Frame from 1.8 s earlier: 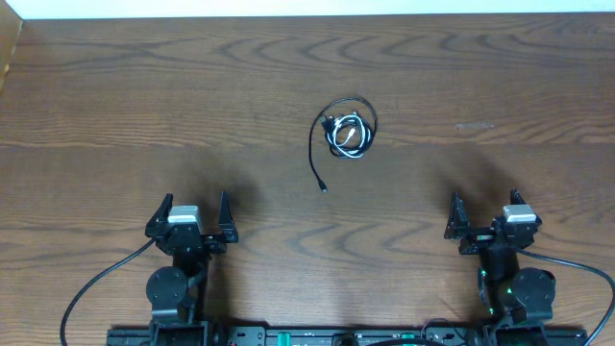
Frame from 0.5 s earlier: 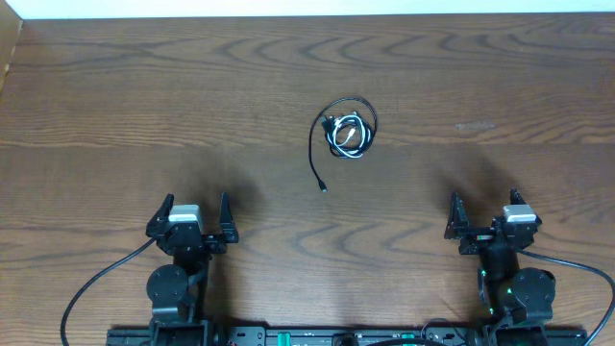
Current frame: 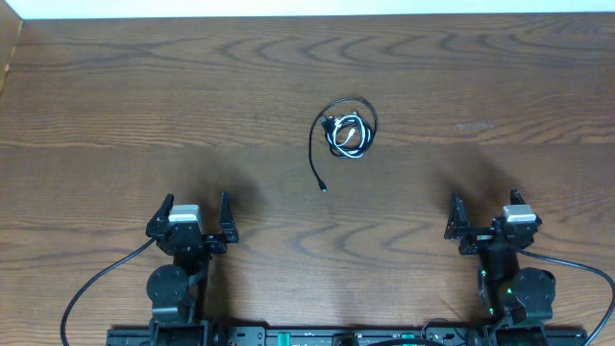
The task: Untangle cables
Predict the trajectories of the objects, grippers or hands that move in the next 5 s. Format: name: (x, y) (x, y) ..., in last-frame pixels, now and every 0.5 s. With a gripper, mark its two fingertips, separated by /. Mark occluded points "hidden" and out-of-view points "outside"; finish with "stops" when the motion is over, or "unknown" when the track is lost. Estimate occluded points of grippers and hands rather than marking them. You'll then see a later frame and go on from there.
robot's left gripper: (174, 197)/(224, 195) (174, 197)/(224, 195) (174, 197)/(224, 195) (174, 197)/(224, 195) (174, 197)/(224, 195) (175, 198)/(224, 195) (180, 201)/(227, 195) (177, 188)/(225, 180) (173, 211)/(224, 201) (187, 161)/(236, 154) (229, 132)/(278, 133)
robot's right gripper: (455, 194)/(508, 192) (455, 194)/(508, 192) (455, 194)/(508, 192) (455, 194)/(508, 192) (455, 194)/(508, 192) (456, 194)/(509, 192) (459, 190)/(511, 193) (456, 173)/(508, 176) (447, 161)/(499, 160) (434, 155)/(483, 152) (438, 156)/(488, 154)

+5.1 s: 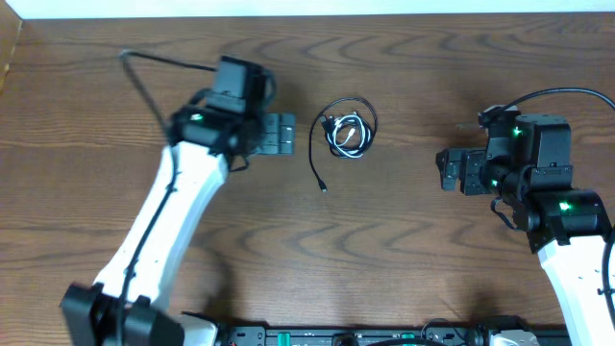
white cable: (349, 136) (349, 136) (349, 136) (349, 136) (349, 136) (349, 136) (349, 136) (347, 143) (356, 165) (369, 189) (373, 191)
long black cable: (343, 136) (343, 136) (343, 136) (343, 136) (343, 136) (343, 136) (343, 136) (343, 139) (353, 158) (367, 182) (375, 186)
shorter black cable: (347, 136) (347, 136) (347, 136) (347, 136) (347, 136) (347, 136) (347, 136) (347, 141) (356, 166) (368, 197) (381, 205)
robot's left gripper: (241, 130)/(289, 133) (289, 97)/(333, 103) (315, 122)/(356, 129) (330, 146)/(337, 147) (333, 139)/(335, 139) (326, 104)/(355, 109) (330, 125)/(351, 129) (351, 143)/(353, 143) (377, 134)/(378, 135) (373, 134)/(374, 135) (303, 128)/(308, 129)
robot's right gripper: (439, 156)/(489, 154) (439, 156)/(490, 154) (439, 157)/(490, 155) (439, 157)/(490, 155) (435, 156)/(483, 153) (429, 159)/(474, 156) (429, 159)/(474, 157) (428, 159)/(474, 157) (405, 157)/(440, 153) (379, 176)/(395, 176) (403, 179)/(403, 179)

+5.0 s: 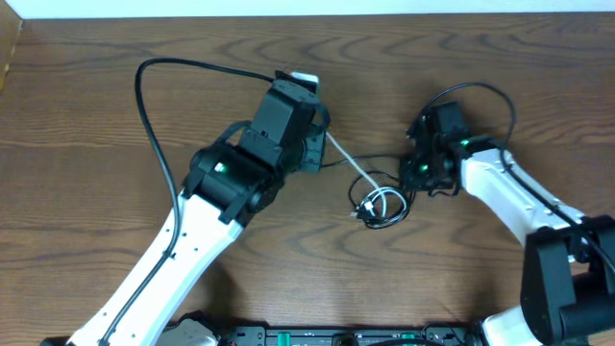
white cable: (373, 191) (398, 180) (400, 179) (400, 179) (401, 179) (400, 179) (399, 179) (398, 180) (384, 174) (374, 175) (379, 173)
long black cable: (375, 186) (410, 151) (415, 156) (424, 156) (434, 157) (439, 156) (440, 153) (440, 151) (438, 143) (442, 145) (453, 147)
shorter black cable: (381, 205) (410, 185) (413, 185) (414, 184) (414, 184) (413, 182) (410, 178) (406, 174) (390, 166) (379, 166) (373, 164)
robot's left gripper: (303, 128)/(308, 129) (315, 145)/(347, 153) (355, 158)/(386, 169) (362, 160)/(391, 178) (369, 161)/(398, 176) (378, 159)/(409, 179) (388, 157)/(413, 183) (397, 157)/(398, 158) (398, 113)/(400, 114) (398, 104)/(400, 105) (379, 113)/(381, 113)
robot's right gripper: (403, 179)/(403, 179) (430, 117)/(430, 117) (438, 123)/(438, 123) (487, 138)/(497, 144) (477, 170)/(511, 184) (475, 171)/(511, 184) (475, 171)/(511, 184) (467, 166)/(505, 179) (421, 160)/(456, 162) (386, 173)/(410, 172) (393, 172)/(393, 172)

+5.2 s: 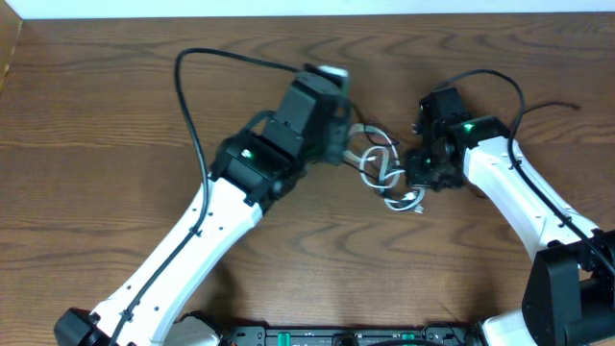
white cable: (382, 170) (391, 192) (386, 196) (376, 183) (392, 139) (386, 137) (375, 130) (373, 119) (361, 111) (344, 121) (333, 137)
long black cable: (458, 147) (484, 155) (487, 157) (463, 136) (416, 109) (406, 105) (397, 101) (395, 96) (396, 90) (415, 101) (447, 125)
shorter black cable: (370, 161) (303, 143) (288, 165) (297, 180) (330, 171) (336, 191) (343, 189) (339, 185) (330, 177) (307, 169) (289, 164)
robot's left gripper: (331, 121)/(333, 122) (233, 106)/(235, 106) (203, 104)/(205, 104) (234, 122)/(240, 122) (242, 129)/(274, 124) (294, 136)/(331, 139) (320, 138)/(355, 142) (338, 120)/(362, 125) (347, 122)/(352, 123) (286, 134)/(288, 134) (268, 132)/(270, 132)
robot's right gripper: (417, 180)/(417, 180) (447, 178)/(447, 178) (448, 177)/(448, 177) (416, 133)/(416, 133) (407, 84)/(407, 84) (384, 78)/(384, 78) (371, 71)/(371, 71) (363, 58)/(363, 58) (359, 46)/(359, 46) (446, 23)/(446, 23) (529, 91)/(529, 91)

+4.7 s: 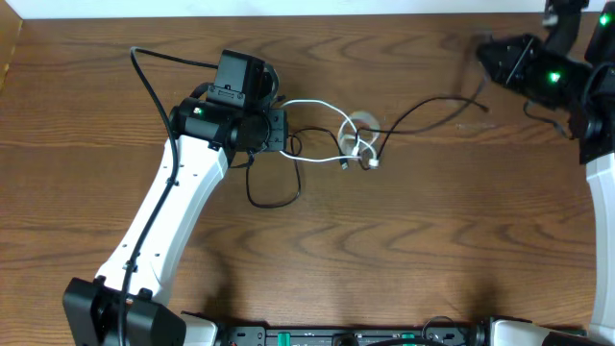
white cable: (339, 134) (328, 142) (333, 160) (337, 171) (334, 159) (328, 134) (317, 122) (307, 124) (309, 138) (337, 162) (329, 149)
long black cable: (432, 116) (459, 134) (479, 162) (493, 183) (490, 182) (490, 181) (490, 180) (490, 180) (490, 180) (513, 166) (517, 124)
shorter black cable: (289, 164) (288, 164) (289, 164) (290, 164) (291, 163) (288, 156) (278, 149) (269, 143) (265, 150) (265, 160) (265, 161)
robot's left gripper: (275, 132)/(277, 132) (260, 133)/(262, 133) (252, 135)/(254, 135) (289, 138)/(291, 138) (299, 115)/(300, 115) (288, 88)/(290, 88) (248, 68)/(250, 68) (241, 70)/(243, 70) (241, 97)/(243, 97) (268, 133)/(270, 133) (272, 136)/(273, 136)
robot's right gripper: (480, 54)/(480, 54) (602, 108)/(602, 108) outside (572, 103)/(612, 131) (468, 128)/(515, 134) (400, 171)/(435, 163) (386, 184)/(413, 174) (379, 184)/(400, 177) (388, 182)/(388, 182) (427, 158)/(427, 158) (495, 72)/(495, 72)

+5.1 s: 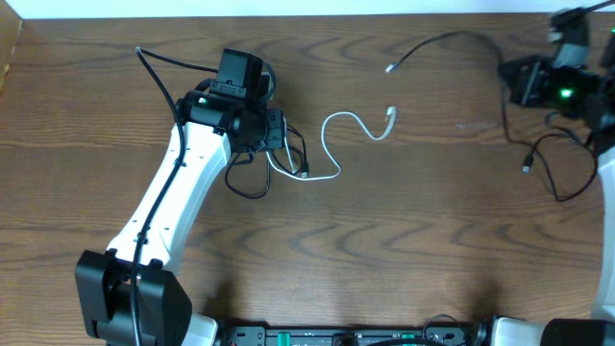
white cable: (328, 146) (327, 147) (326, 149) (326, 149) (331, 149) (356, 154) (374, 181) stops
long black cable: (517, 117) (557, 137) (597, 157) (606, 167) (553, 180) stops
shorter black cable: (265, 161) (265, 161) (265, 161) (265, 161) (270, 161) (296, 168) (325, 187) stops
robot's left gripper: (272, 136)/(273, 136) (271, 140)/(272, 140) (270, 143)/(272, 143) (270, 144)/(272, 144) (275, 143)/(276, 143) (368, 140)/(370, 141) (330, 150)/(355, 156) (281, 155)/(307, 158) (280, 156)/(306, 159) (287, 157)/(313, 160) (304, 160)/(329, 165)
robot's right gripper: (504, 67)/(504, 67) outside outside outside (588, 113)/outside (504, 119)/(543, 137) (447, 126)/(494, 135) (383, 152)/(426, 149) (355, 160)/(376, 163) (361, 150)/(369, 152) (361, 157)/(361, 157)

